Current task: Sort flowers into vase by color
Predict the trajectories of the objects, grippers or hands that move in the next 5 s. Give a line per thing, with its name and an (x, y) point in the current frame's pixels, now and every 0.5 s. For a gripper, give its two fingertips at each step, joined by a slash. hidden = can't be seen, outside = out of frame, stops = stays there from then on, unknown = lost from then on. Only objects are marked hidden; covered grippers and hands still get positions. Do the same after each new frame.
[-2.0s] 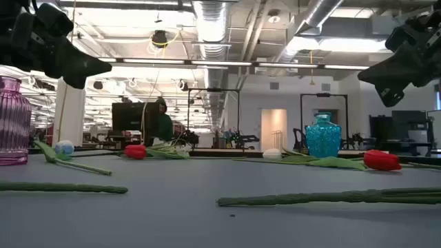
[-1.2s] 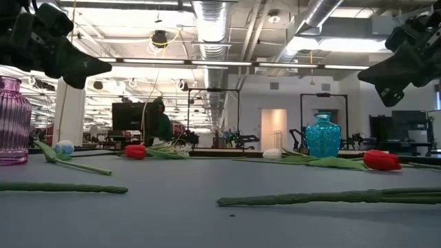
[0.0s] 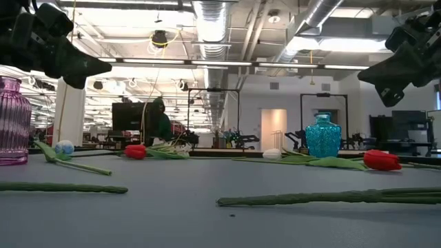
robot's left gripper: (109, 70)/(109, 70) (109, 70)/(109, 70) (111, 70)/(111, 70) (114, 73)/(114, 73) (120, 57)/(120, 57) (148, 40)/(148, 40) (173, 27)/(173, 27) (137, 90)/(137, 90) (117, 125)/(118, 125) (102, 153)/(104, 155) (102, 157)/(103, 159)
robot's right gripper: (359, 81)/(358, 82) (359, 81)/(358, 82) (358, 80)/(357, 81) (353, 52)/(352, 53) (348, 42)/(347, 42) (343, 46)/(342, 47) (330, 47)/(330, 48) (324, 46)/(324, 46) (323, 49)/(322, 49) stops

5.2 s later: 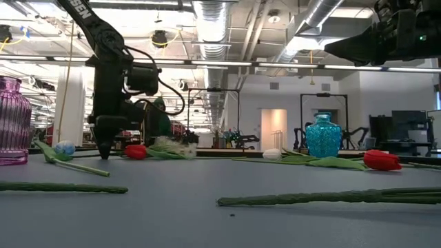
white flower bunch: (160, 149) (181, 96) (224, 24) (269, 14) (309, 24) (314, 44) (310, 58) (306, 73) (311, 81) (325, 88) (323, 91)
robot's left gripper: (104, 159)/(104, 159) (155, 116)/(155, 116) (225, 38)/(225, 37) (281, 30)/(281, 29) (326, 53)/(326, 53) (322, 83)/(322, 82) (321, 88)/(321, 88) (320, 104)/(323, 103) (319, 111)/(324, 110) (314, 103)/(318, 103) (299, 104)/(303, 103)
robot's right gripper: (323, 50)/(322, 50) (323, 50)/(322, 50) (319, 54)/(319, 54) (319, 57)/(319, 58) (345, 84)/(345, 85) (353, 83)/(352, 84) stops

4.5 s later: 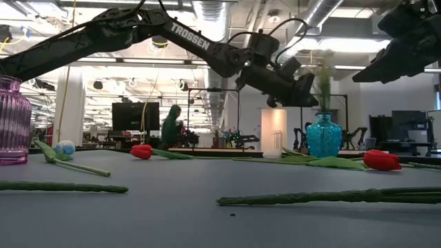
white tulip: (307, 156) (307, 156) (307, 156) (307, 156) (307, 156) (307, 156) (307, 156) (307, 156) (302, 136) (287, 71) (295, 48)
robot's left gripper: (314, 103)/(318, 103) (299, 104)/(303, 103) (255, 62)/(258, 60) (206, 18)/(207, 12) outside (142, 1)/outside (146, 8)/outside (146, 8)/outside (146, 10)/(136, 0) (145, 10)/(135, 1) (142, 7)/outside
robot's right gripper: (353, 81)/(352, 82) (353, 82)/(352, 82) (352, 81)/(351, 82) (344, 91)/(343, 91) (326, 98)/(327, 98) (332, 137)/(335, 137) (338, 164)/(341, 161) (342, 170)/(343, 168) (323, 145)/(323, 145) (298, 79)/(298, 79) (290, 47)/(290, 47)

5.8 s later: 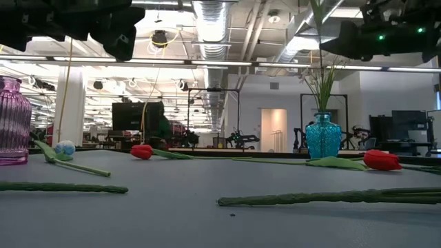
white tulip: (318, 31) (318, 36) (313, 49) (309, 65) (307, 81) stops
robot's left gripper: (143, 12)/(132, 2) (143, 13)/(132, 3) (142, 15)/(132, 5) (142, 16)/(132, 6) (142, 16)/(131, 7) (142, 16)/(131, 7) (142, 16)/(132, 7) (142, 17)/(132, 7) (142, 17)/(132, 8) (141, 19)/(131, 9) (128, 30)/(116, 19)
robot's right gripper: (319, 48)/(319, 48) (317, 53)/(318, 53) (314, 64)/(314, 64) (311, 74)/(314, 75) (314, 79)/(320, 80) (307, 46)/(311, 51) (287, 16)/(287, 25) (282, 11)/(277, 21) (333, 23)/(317, 44) (421, 67)/(380, 92) outside/(405, 161)

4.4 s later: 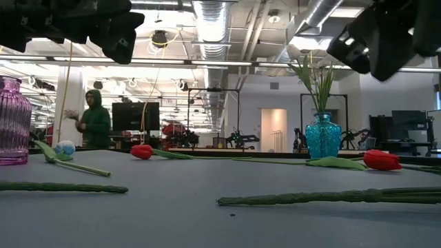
white flower bunch: (358, 197) (358, 197) (358, 195) (377, 110) (357, 45) (325, 65) (307, 110) (289, 154) (286, 163) stops
robot's left gripper: (142, 18)/(131, 8) (132, 33)/(121, 23) (123, 22)/(110, 10) (126, 25)/(114, 13) (126, 25)/(114, 13) (126, 24)/(113, 13) (130, 32)/(119, 22) (129, 35)/(119, 24) (131, 36)/(120, 25) (126, 32)/(114, 21) (118, 29)/(104, 18)
robot's right gripper: (419, 58)/(379, 82) outside/(401, 153) outside/(434, 221) (348, 107)/(346, 109) outside (273, 36)/(270, 34) (278, 100)/(272, 98) (307, 101)/(288, 94) (299, 97)/(301, 101) (278, 92)/(299, 101) (261, 139)/(308, 155)

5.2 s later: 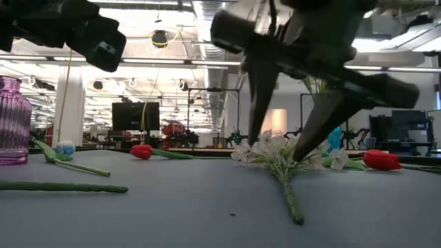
white flower bunch: (286, 163) (288, 169) (269, 89) (274, 32) (306, 30) (332, 30) (331, 33) (302, 22) (314, 25) (319, 37) (318, 45)
robot's left gripper: (115, 25)/(99, 14) (114, 22)/(99, 10) (114, 24)/(98, 12) (114, 26)/(98, 14) (118, 28)/(103, 17) (123, 43)/(110, 34) (148, 52)/(139, 47) (159, 52)/(152, 46) stops
robot's right gripper: (253, 143)/(296, 159) (270, 197)/(307, 205) (260, 106)/(262, 106) (291, 5)/(291, 5) outside/(315, 0) (338, 47)/(338, 47) (350, 46)/(350, 46) (299, 31)/(299, 31) (319, 43)/(319, 43) (316, 63)/(316, 63) (315, 72)/(315, 72)

